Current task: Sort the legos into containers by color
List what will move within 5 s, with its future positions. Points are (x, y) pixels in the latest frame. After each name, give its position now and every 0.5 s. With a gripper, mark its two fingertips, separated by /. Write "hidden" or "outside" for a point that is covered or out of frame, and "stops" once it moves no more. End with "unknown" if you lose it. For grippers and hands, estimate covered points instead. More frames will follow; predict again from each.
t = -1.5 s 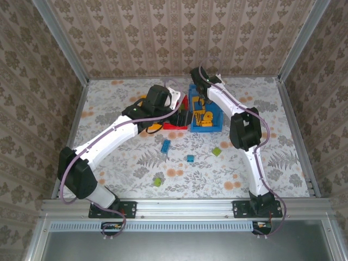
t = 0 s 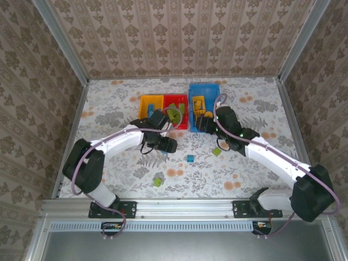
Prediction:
long blue lego brick: (166, 146) (161, 135) (156, 125) (151, 115) (151, 111) stops
robot's left gripper: (160, 146)/(173, 149) (160, 148)/(168, 150) (152, 136)/(158, 137) (145, 114)/(151, 114) (143, 112)/(153, 112) (142, 110)/(154, 109) (125, 140)/(138, 139) (120, 158)/(133, 157) (120, 158)/(132, 156) (125, 154)/(137, 152) (143, 138)/(155, 137)
robot's right gripper: (199, 120)/(212, 122) (190, 134)/(201, 133) (185, 133)/(196, 131) (178, 128)/(189, 126) (178, 129)/(189, 127) (180, 139)/(192, 133) (165, 191)/(169, 173) (158, 192)/(163, 175) (154, 184)/(156, 177) (158, 159)/(161, 154) (167, 106)/(173, 105)

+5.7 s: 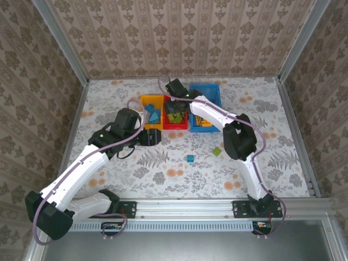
small blue lego brick: (190, 158) (190, 158) (190, 158) (190, 158) hidden hidden hidden hidden hidden hidden (157, 107)
robot's left gripper: (148, 135)/(160, 136) (170, 150)/(181, 158) (187, 153)/(191, 167) (189, 154)/(192, 164) (191, 155)/(192, 160) (175, 132)/(179, 135) (148, 103)/(152, 105) (149, 103)/(157, 104) (148, 101)/(158, 102) (169, 127)/(179, 134) (169, 130)/(180, 137)
robot's right gripper: (168, 108)/(178, 106) (192, 125)/(205, 121) (211, 148)/(224, 146) (211, 153)/(224, 151) (211, 153)/(224, 151) (207, 152)/(220, 150) (190, 141)/(201, 136) (189, 137)/(201, 132) (204, 134)/(218, 132) (214, 146)/(227, 150) (212, 145)/(222, 152)

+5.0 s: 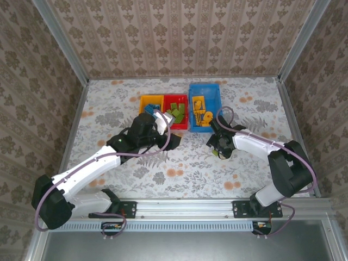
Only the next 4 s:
square green lego brick: (216, 152) hidden hidden hidden hidden (176, 113) stops
robot's left gripper: (169, 130)/(180, 137) (167, 129)/(178, 137) (150, 119)/(164, 124) (146, 120)/(160, 124) (129, 122)/(147, 122) (98, 136)/(118, 127) (99, 134)/(118, 132) (104, 131)/(123, 130) (103, 125)/(122, 124)
robot's right gripper: (212, 145)/(222, 152) (215, 150)/(220, 153) (183, 121)/(189, 121) (170, 116)/(178, 115) (175, 116)/(193, 111) (246, 119)/(267, 125) (245, 130)/(264, 135) (242, 127)/(261, 131) (236, 116)/(255, 119)

